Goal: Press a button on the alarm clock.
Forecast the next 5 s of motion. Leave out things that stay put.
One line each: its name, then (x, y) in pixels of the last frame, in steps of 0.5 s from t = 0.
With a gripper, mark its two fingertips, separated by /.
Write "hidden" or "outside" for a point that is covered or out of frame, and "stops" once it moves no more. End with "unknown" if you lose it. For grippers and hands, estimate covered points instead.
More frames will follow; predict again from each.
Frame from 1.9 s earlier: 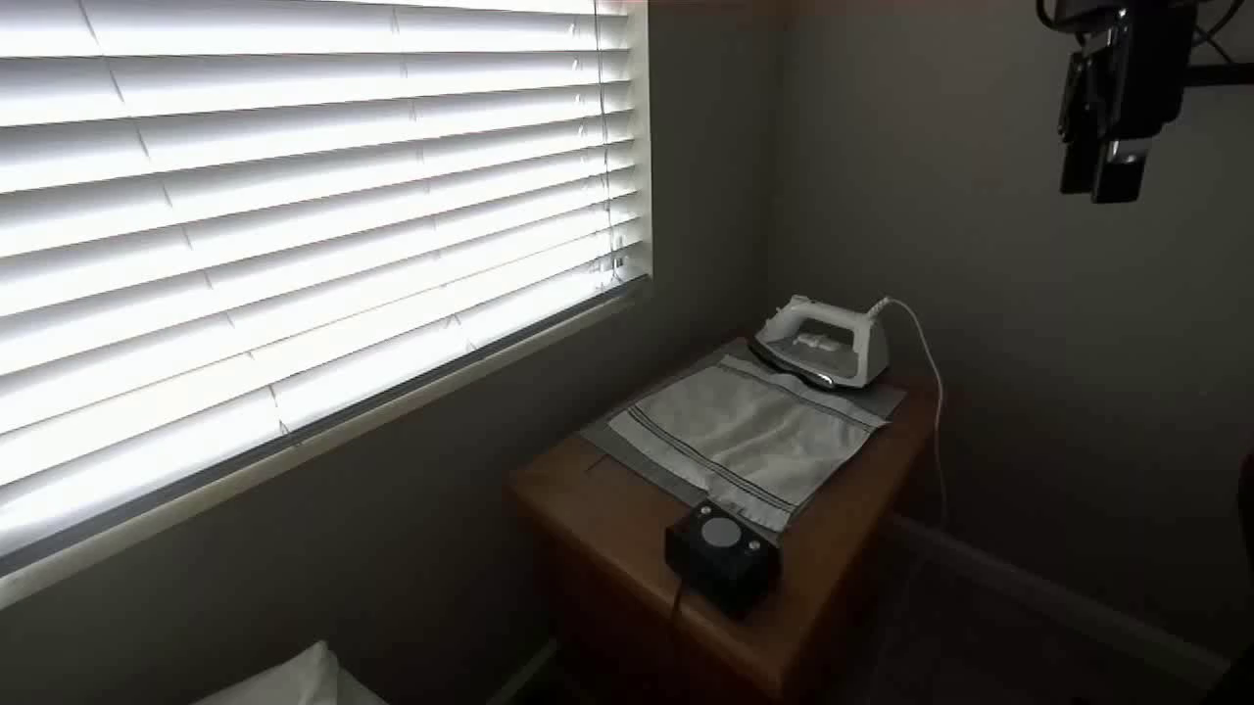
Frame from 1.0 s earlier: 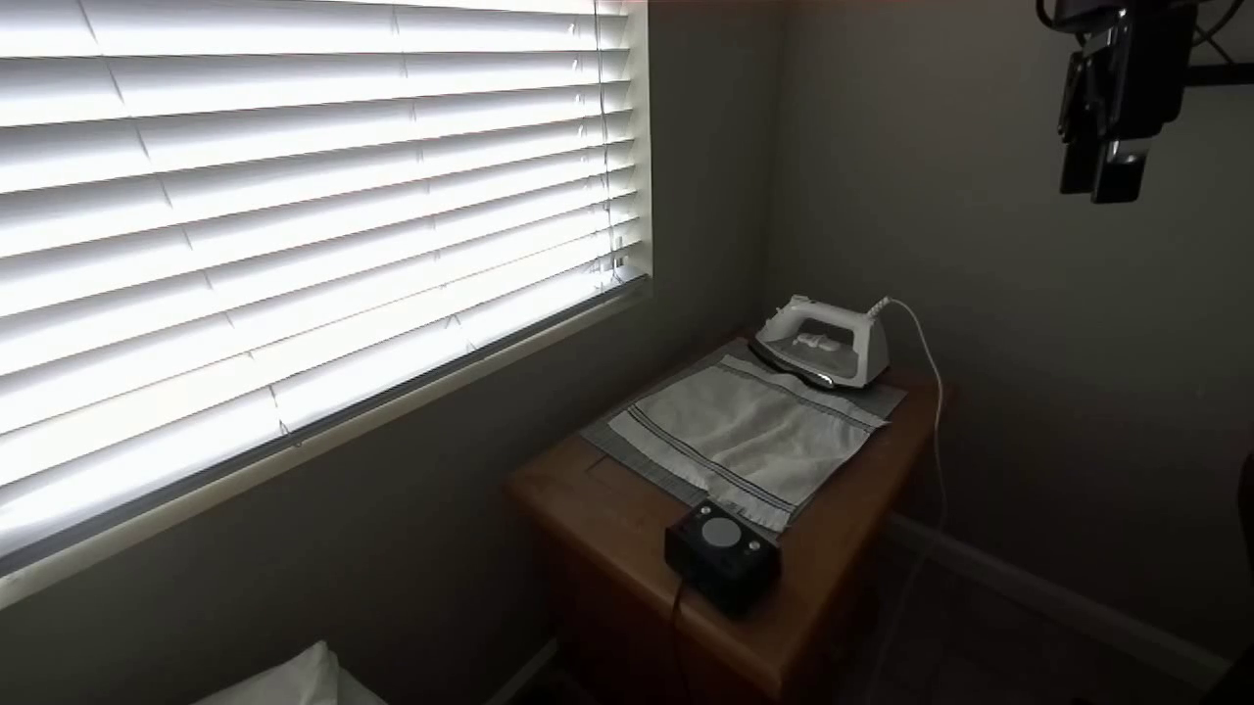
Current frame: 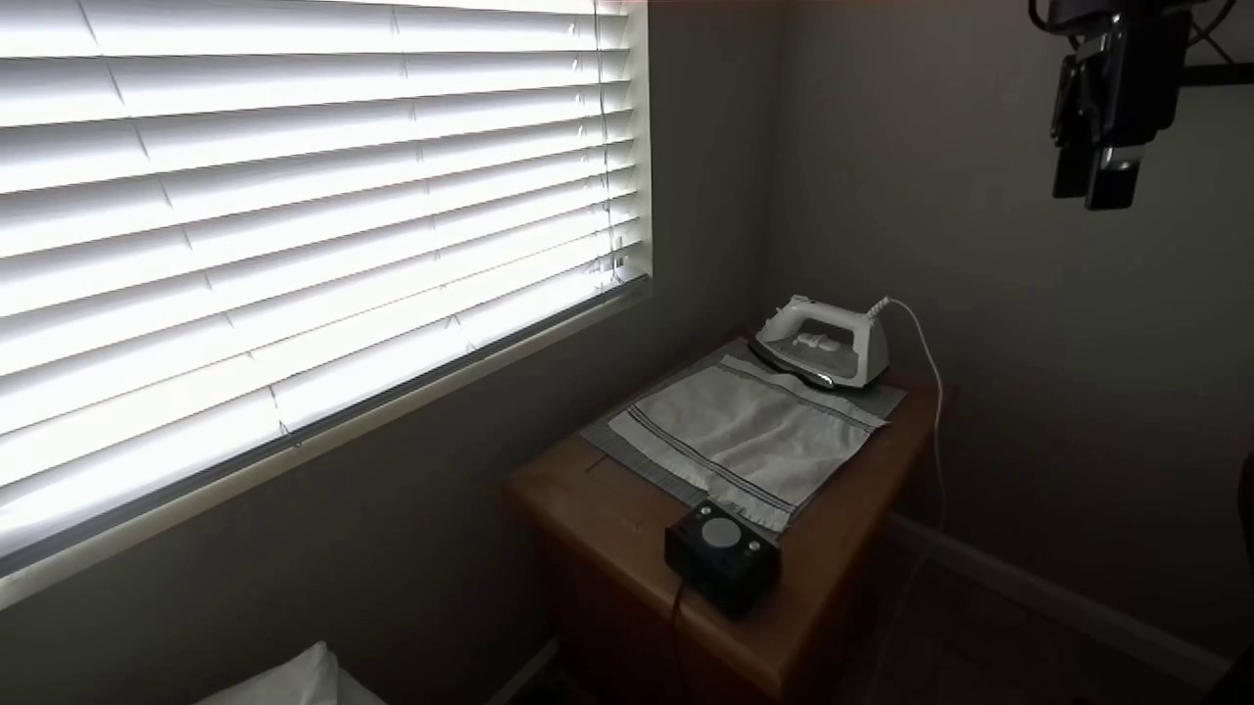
gripper: (1070, 197)/(1102, 209) (949, 282)/(953, 308) (819, 359)/(774, 390) (790, 415)/(740, 454) (790, 419)/(740, 457) (764, 466)/(728, 489) (721, 520)/(715, 523) (700, 541)/(700, 542) (695, 541)/(694, 541) (703, 537)/(702, 538) (710, 524)/(710, 524)

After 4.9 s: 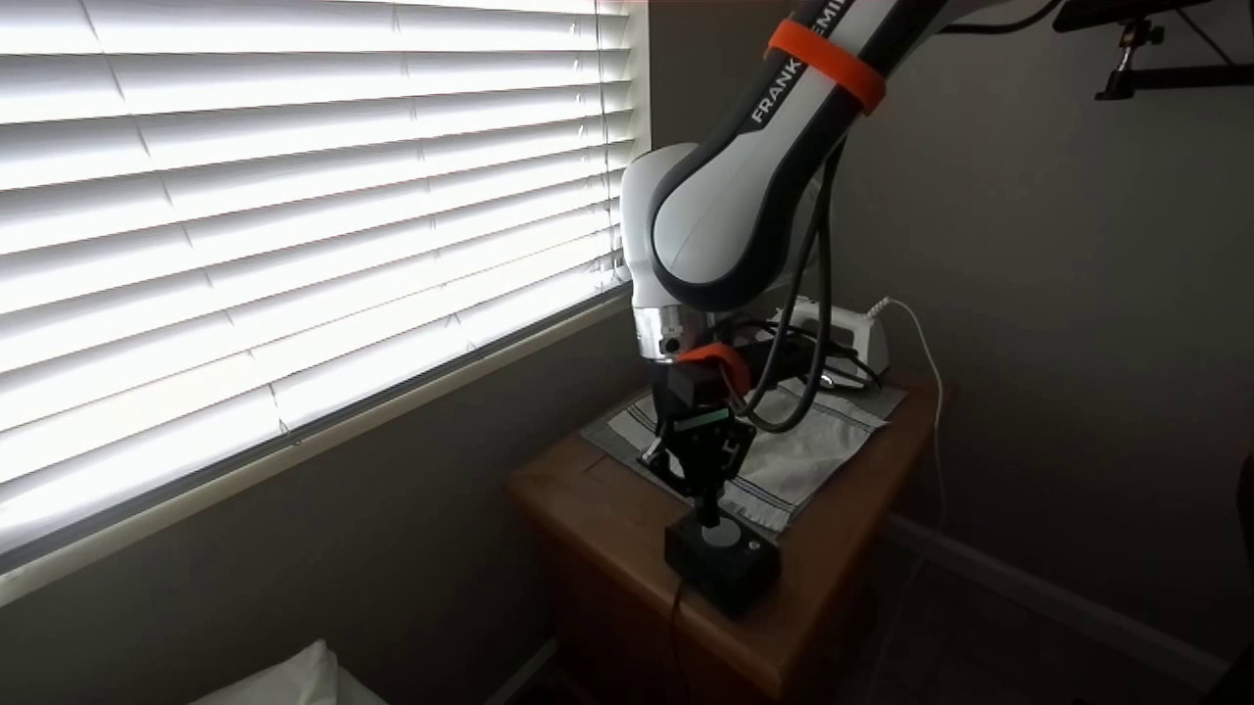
gripper: (709, 525)/(709, 525) (717, 527)/(717, 527) (718, 535)/(717, 535) (712, 541)/(711, 542) (710, 539)/(709, 540) (712, 530)/(711, 530) (720, 527)/(719, 528) (738, 531)/(737, 531) (753, 548)/(752, 548) (741, 554)/(740, 554) (733, 552)/(732, 552)

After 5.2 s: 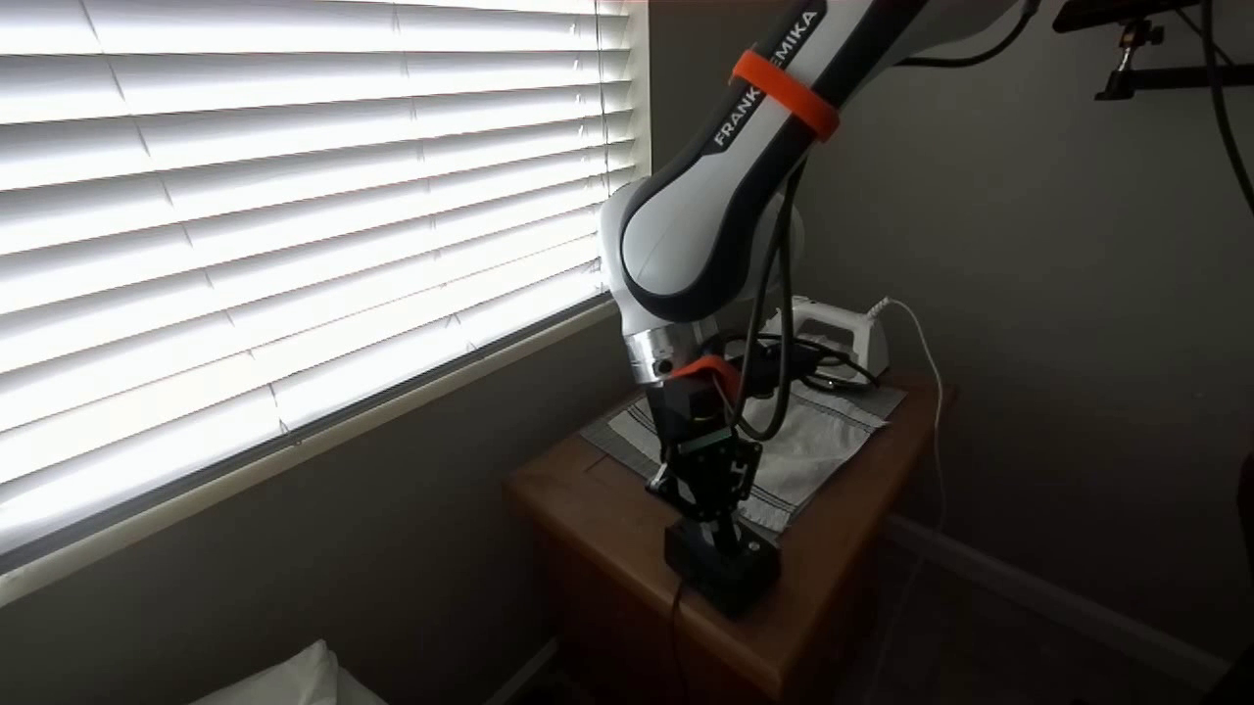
gripper: (729, 550)/(728, 551) (724, 548)/(724, 549) (711, 539)/(711, 539) (712, 532)/(711, 532) (715, 529)/(714, 529) (717, 529)/(716, 529) (730, 490)/(729, 491) (818, 383)/(798, 418) (860, 315)/(856, 374) stops

